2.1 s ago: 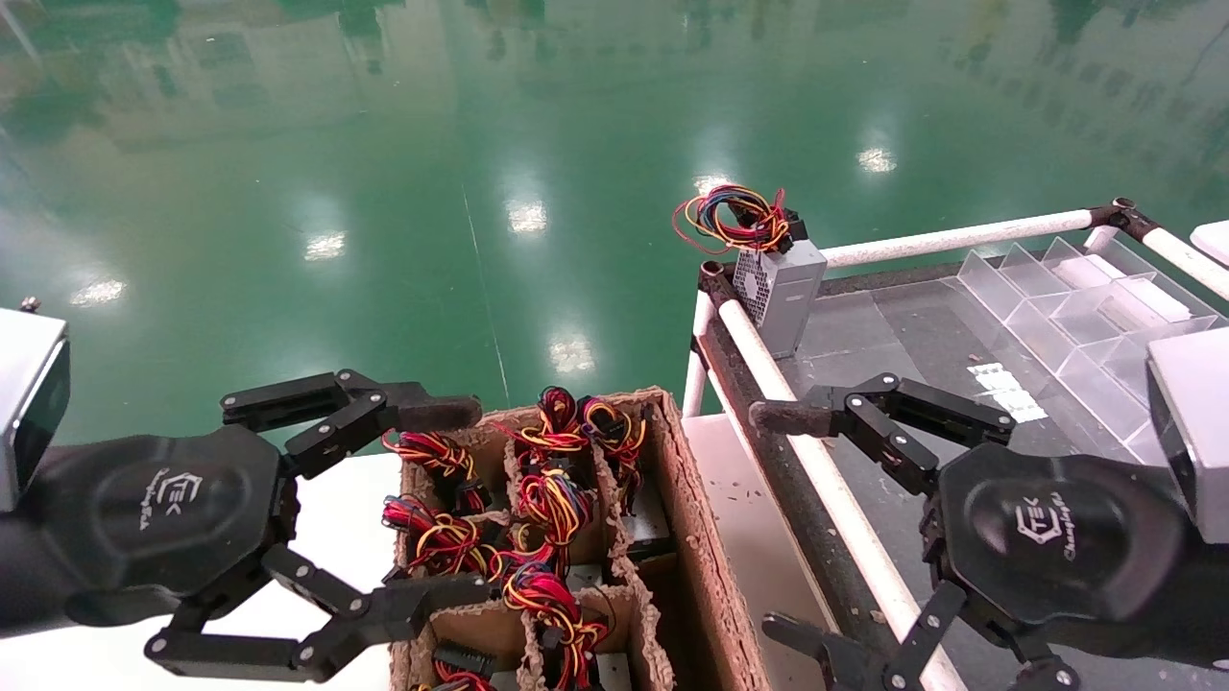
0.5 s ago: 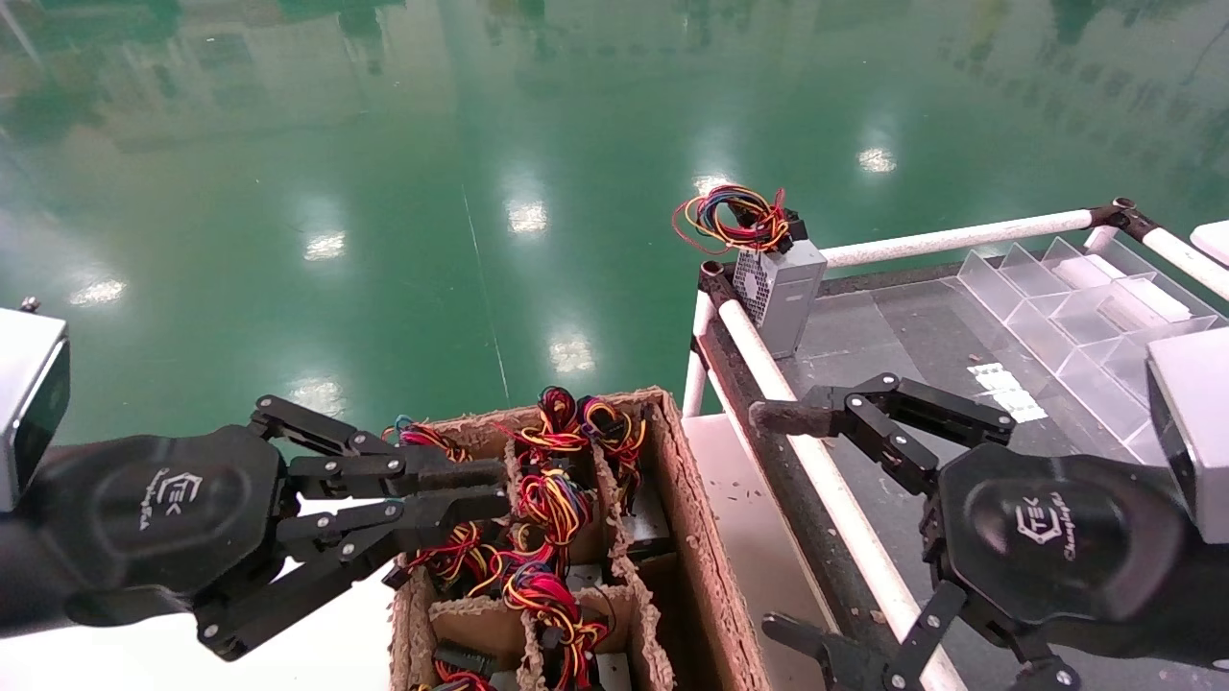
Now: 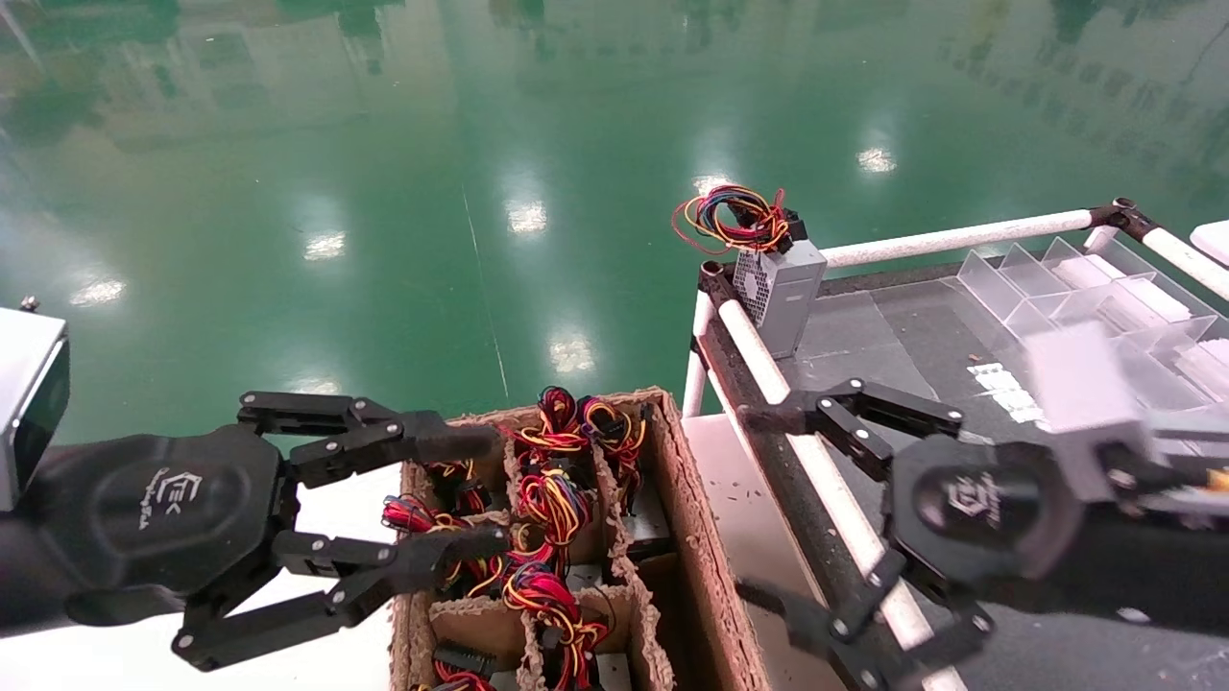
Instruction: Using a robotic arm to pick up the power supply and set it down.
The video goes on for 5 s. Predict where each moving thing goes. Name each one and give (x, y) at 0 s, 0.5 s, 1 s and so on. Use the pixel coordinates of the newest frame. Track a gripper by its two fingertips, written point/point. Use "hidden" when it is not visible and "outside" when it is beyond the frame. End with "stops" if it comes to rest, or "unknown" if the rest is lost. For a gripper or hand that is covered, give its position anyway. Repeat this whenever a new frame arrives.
robot's left gripper: (504, 526)/(504, 458) (486, 574)/(488, 422) (467, 605)/(472, 403) stops
robot's right gripper: (716, 570)/(736, 441) (682, 504)/(711, 427) (640, 514)/(670, 446) (625, 505)/(656, 441) (616, 495)/(649, 433) (604, 478)/(640, 419) (579, 475)/(619, 418) (568, 493)/(607, 435) (567, 490)/(608, 437) (577, 478)/(610, 439) (594, 464)/(609, 447)

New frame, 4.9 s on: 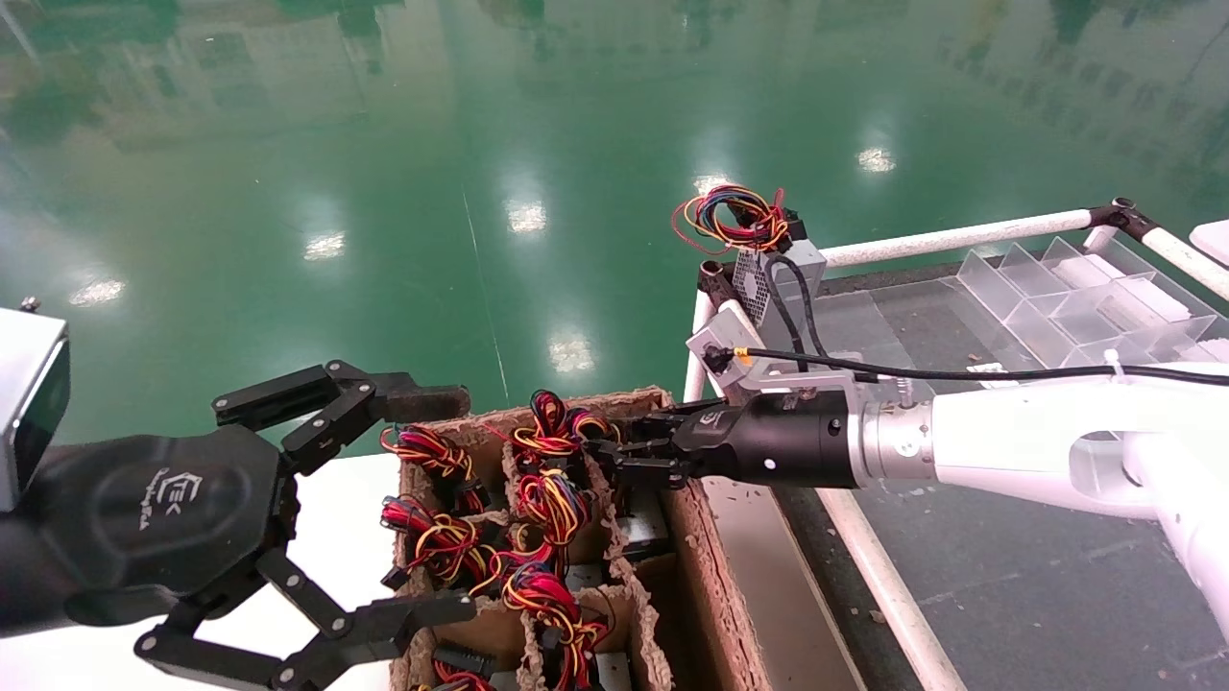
grey power supply with coloured cables: (630, 491) (630, 493) (630, 493) (632, 491) (634, 489) (638, 454) (646, 415) (690, 374) (770, 342) (900, 329) (924, 328)
robot's right gripper: (590, 466)/(609, 446) (602, 459)/(607, 453) (602, 452)/(604, 450) (605, 431)/(607, 429) (614, 408)/(617, 406) (626, 339)/(629, 338) (652, 270)/(654, 270) (703, 180)/(704, 180) (818, 110)/(818, 110) (954, 88)/(954, 90) (984, 112)/(984, 114)

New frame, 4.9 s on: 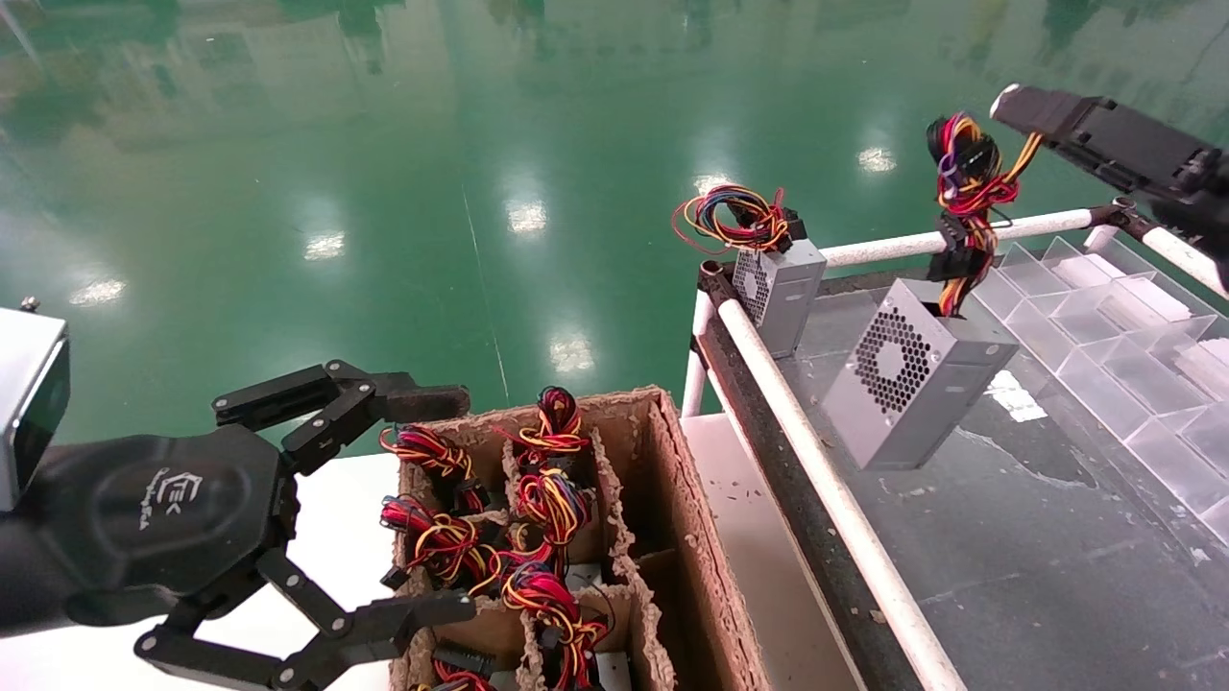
grey power supply with coloured cables: (928, 330) (908, 321) (869, 326) (837, 324) (818, 315) (809, 309) (807, 315) (804, 320) stops
robot's right gripper: (986, 106)/(986, 107) (960, 132)/(961, 134) (903, 156)/(904, 157) (849, 158)/(851, 160) (831, 142)/(833, 144) (800, 151)/(802, 152) (791, 166)/(793, 167) (789, 194)/(799, 199) (801, 173)/(826, 185) (836, 102)/(869, 112) (834, 142)/(869, 126)

